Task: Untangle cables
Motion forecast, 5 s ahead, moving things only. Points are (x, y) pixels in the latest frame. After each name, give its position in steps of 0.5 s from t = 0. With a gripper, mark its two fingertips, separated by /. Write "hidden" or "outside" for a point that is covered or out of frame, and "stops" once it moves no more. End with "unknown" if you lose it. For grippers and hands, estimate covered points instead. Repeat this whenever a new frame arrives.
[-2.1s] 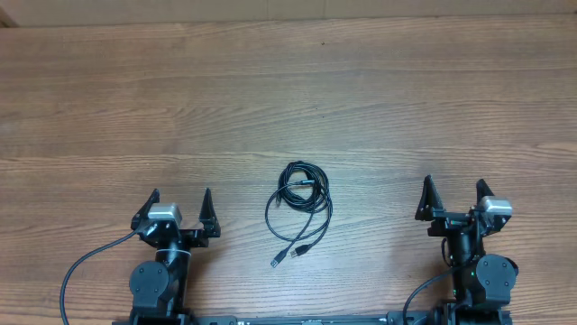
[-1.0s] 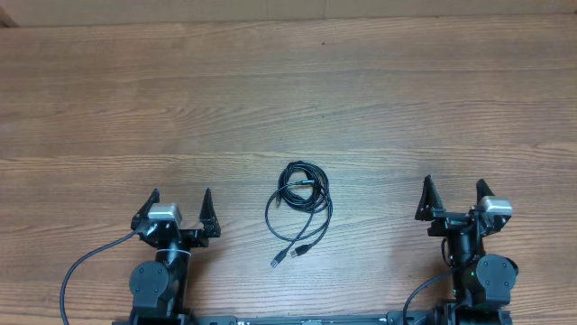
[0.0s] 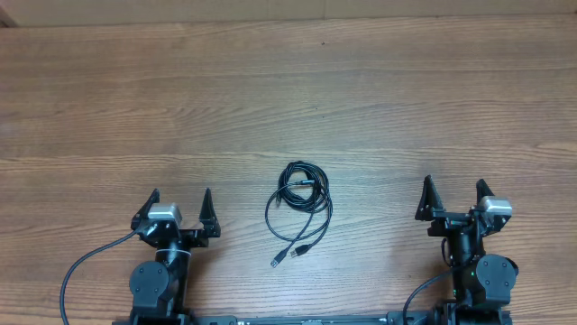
black cable bundle: (302, 200) (302, 200) (302, 200) (302, 200) (302, 200) (302, 200) (295, 198) (284, 168) (285, 120) (297, 100) (304, 116)
robot's left gripper: (159, 191)/(206, 190) (168, 190)/(215, 193) (171, 195)/(219, 202) (203, 189)/(247, 195) (251, 167)/(285, 170) (264, 171)/(294, 177) (279, 172)/(281, 172) (249, 138)/(250, 138) (258, 95)/(259, 95) (236, 90)/(237, 90) (268, 104)/(268, 104)

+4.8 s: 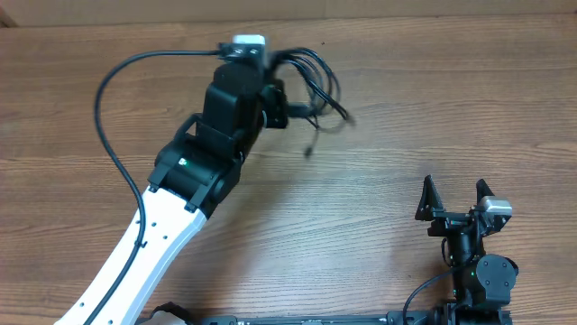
black cable bundle: (309, 92) (296, 152) (290, 151) (289, 158) (288, 168) (288, 177) (286, 176) (283, 173) (285, 168) (298, 170) (312, 176)
robot's left gripper: (272, 77)/(272, 77) (258, 136)/(259, 136) (249, 136)/(249, 136) (247, 143)/(247, 143) (255, 159)/(255, 159) (253, 169)/(253, 168) (244, 170)/(245, 170) (246, 155)/(246, 155) (257, 143)/(258, 143) (272, 150)/(272, 150) (302, 151)/(302, 151)
robot's right gripper: (429, 178)/(477, 181) (429, 178)/(477, 181) (409, 184)/(429, 181) (382, 200)/(403, 184) (347, 201)/(366, 174) (286, 220)/(313, 190) (297, 198)/(297, 198) (293, 207)/(293, 207) (287, 203)/(287, 203) (287, 188)/(287, 188) (307, 193)/(307, 193)

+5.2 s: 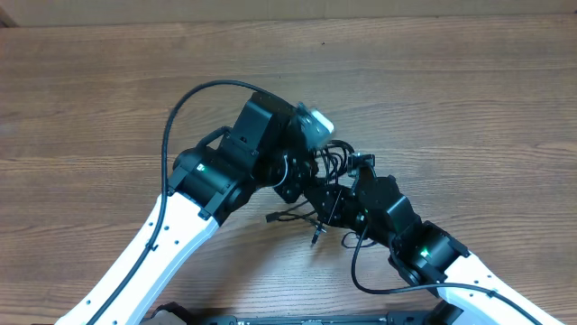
black cable bundle: (317, 179) (301, 173) (285, 168) (288, 176) (293, 178) (295, 180) (296, 183) (300, 201) (303, 205) (304, 204) (295, 193)
robot's left gripper: (314, 167)/(315, 167) (310, 179)/(310, 179) (281, 163)/(281, 164) (287, 172)/(287, 172) (289, 172)/(289, 172) (290, 172)/(290, 172) (283, 139)/(286, 141) (249, 119)/(296, 141) (254, 189)/(302, 183) (258, 218)/(296, 194) (275, 207)/(288, 197)
robot's right gripper: (308, 190)/(308, 190) (307, 190)/(319, 192) (313, 199)/(347, 202) (320, 160)/(343, 173) (315, 148)/(318, 174) (312, 176)/(312, 176) (320, 187)/(320, 187) (325, 199)/(325, 199) stops

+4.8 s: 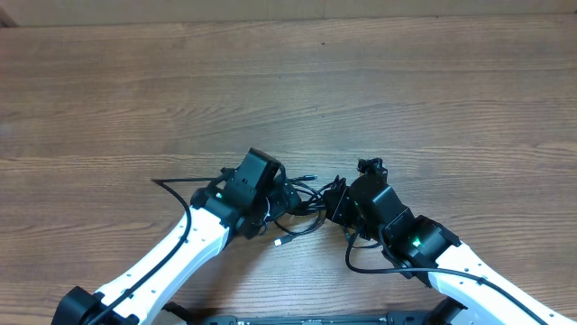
black cable bundle: (305, 203) (281, 178) (258, 152) (255, 163) (284, 168) (312, 173) (296, 178) (280, 184) (268, 188) (270, 171) (266, 175)
robot's left gripper: (263, 218)/(294, 195) (269, 196)/(270, 195) (218, 113)/(218, 112) (237, 131)/(237, 131) (263, 141)/(263, 141) (277, 162)/(277, 162) (249, 153)/(249, 152) (231, 151)/(231, 150) (235, 152)/(235, 151) (230, 150)/(231, 150) (181, 143)/(181, 143)
robot's right gripper: (328, 197)/(328, 197) (327, 207)/(327, 207) (357, 214)/(357, 214) (323, 166)/(341, 171) (292, 162)/(311, 160) (369, 118)/(396, 127) (343, 136)/(382, 138) (302, 175)/(330, 177) (300, 211)/(339, 212) (366, 182)/(380, 186) (404, 171)/(424, 184)

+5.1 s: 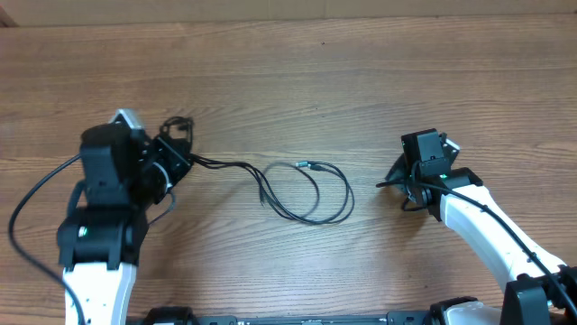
black cable bundle: (265, 177) (278, 182) (292, 187) (305, 192) (308, 192) (312, 195) (312, 195) (311, 195) (310, 196) (316, 196) (326, 193)
robot's left gripper: (189, 144)/(190, 144) (235, 149)/(236, 149) (245, 166)/(252, 161) (231, 200)/(255, 182) (228, 183)/(262, 160) (216, 173)/(242, 159) (226, 190)/(244, 180) (236, 186)/(236, 185) (235, 188)/(236, 187) (250, 185)/(251, 185) (273, 163)/(273, 163)
robot's right gripper: (395, 171)/(418, 186) (350, 174)/(382, 195) (324, 187)/(350, 188) (325, 187)/(351, 186) (325, 187)/(351, 186) (326, 186)/(354, 186) (327, 185)/(355, 185) (315, 193)/(343, 189) (291, 201)/(318, 186) (291, 201)/(319, 187) (289, 195)/(317, 183)

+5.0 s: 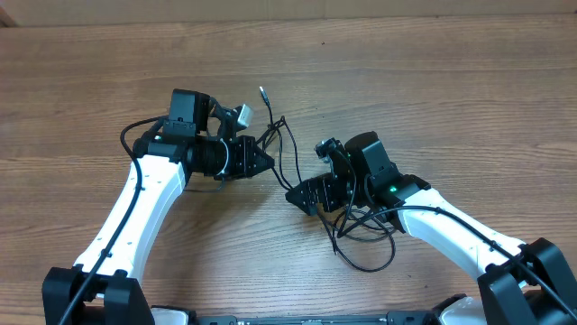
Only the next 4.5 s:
black cable bundle: (326, 193) (326, 193) (327, 190) (328, 186) (335, 183) (339, 182) (345, 185) (341, 168) (325, 172) (325, 174)
robot's left gripper: (273, 163)/(273, 163) (277, 169)/(277, 169) (281, 166)/(281, 166) (272, 154)/(272, 154) (270, 151)/(270, 151) (285, 147)/(285, 147) (303, 148)/(303, 148) (241, 101)/(241, 101) (199, 135)/(199, 135) (204, 154)/(238, 131)
robot's right gripper: (289, 195)/(317, 183) (285, 164)/(314, 166) (276, 177)/(299, 181) (326, 169)/(334, 172) (376, 151)/(391, 161) (328, 141)/(340, 147) (307, 160)/(316, 162) (383, 152)/(384, 153) (405, 152)/(413, 158) (362, 149)/(380, 161)

